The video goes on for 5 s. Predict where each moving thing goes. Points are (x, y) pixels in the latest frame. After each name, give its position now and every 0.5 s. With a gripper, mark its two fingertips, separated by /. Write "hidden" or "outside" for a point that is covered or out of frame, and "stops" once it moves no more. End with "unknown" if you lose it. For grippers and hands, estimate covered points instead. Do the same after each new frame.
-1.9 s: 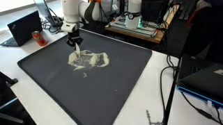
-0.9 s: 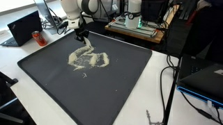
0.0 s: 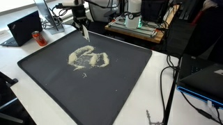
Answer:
white plastic scraper: (86, 33) (87, 30) (88, 28) (94, 31) (101, 35) (105, 39) (109, 43) (105, 42) (96, 39) (85, 33) (74, 21)
gripper: (84, 36)/(84, 36) (87, 32)/(87, 32) (88, 30)/(88, 30) (92, 31)/(93, 32) (101, 37)/(101, 37) (103, 39)/(103, 39) (109, 43)/(110, 43) (107, 43)/(107, 43) (96, 40)/(97, 40) (86, 34)/(86, 34) (76, 22)/(77, 22)

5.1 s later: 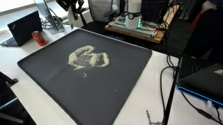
white plastic scraper: (72, 18) (71, 17) (71, 16) (68, 14) (66, 14) (67, 15) (68, 18) (70, 23) (72, 26) (75, 26) (78, 24)
gripper: (74, 19)/(75, 19) (71, 14)/(71, 14) (73, 16)/(73, 16) (73, 17)/(73, 17) (72, 19)/(72, 19) (71, 20)/(72, 20) (75, 21)/(75, 21) (76, 26)/(76, 26) (77, 31)/(77, 31) (80, 30)/(80, 30) (84, 27)/(84, 27)

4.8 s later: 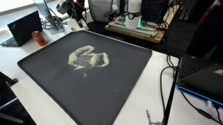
white plastic scraper: (77, 25) (79, 23) (80, 17) (81, 10) (88, 13) (96, 14) (110, 18) (115, 26) (109, 35) (108, 40) (108, 45)
gripper: (82, 28)/(82, 28) (85, 26)/(85, 26) (82, 19)/(83, 19) (84, 13)/(84, 13) (90, 16)/(91, 16) (97, 18)/(98, 18) (108, 23)/(108, 22) (112, 30)/(112, 29) (106, 38)/(106, 37) (107, 40)/(107, 39) (107, 48)/(107, 47)

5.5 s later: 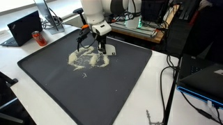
white plastic scraper: (107, 50) (105, 53) (104, 53) (104, 53) (104, 50) (104, 47) (104, 44) (104, 41) (106, 38) (110, 36) (113, 35)
gripper: (105, 54)/(105, 53) (103, 56)/(103, 56) (102, 57)/(102, 57) (102, 57)/(102, 56) (102, 55)/(102, 54) (102, 50)/(102, 50) (103, 47)/(103, 47) (103, 45)/(103, 45) (104, 41)/(104, 41) (109, 39)/(109, 39) (112, 39)/(112, 38)

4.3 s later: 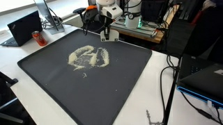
white plastic scraper: (109, 36) (112, 35) (115, 35) (115, 31) (114, 28) (112, 28) (110, 28) (110, 32) (111, 35) (115, 37) (113, 36)
gripper: (107, 39)/(107, 39) (112, 39)/(112, 38) (112, 38)/(112, 38) (111, 34)/(111, 33) (109, 30)/(109, 30) (104, 29)/(104, 29) (105, 31)/(105, 30) (106, 34)/(106, 34) (106, 36)/(106, 36) (110, 38)/(110, 38) (109, 38)/(109, 38)

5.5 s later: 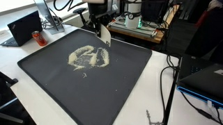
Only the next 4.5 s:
white plastic scraper: (104, 35) (86, 31) (71, 27) (72, 28) (69, 27) (69, 26) (73, 23) (70, 21) (68, 18) (65, 16)
gripper: (99, 37)/(99, 36) (83, 33)/(84, 33) (71, 30)/(72, 30) (73, 31)/(74, 31) (71, 32)/(71, 32) (71, 29)/(71, 29) (76, 25)/(77, 25) (72, 22)/(73, 22) (68, 21)/(69, 20) (70, 22)/(71, 21)

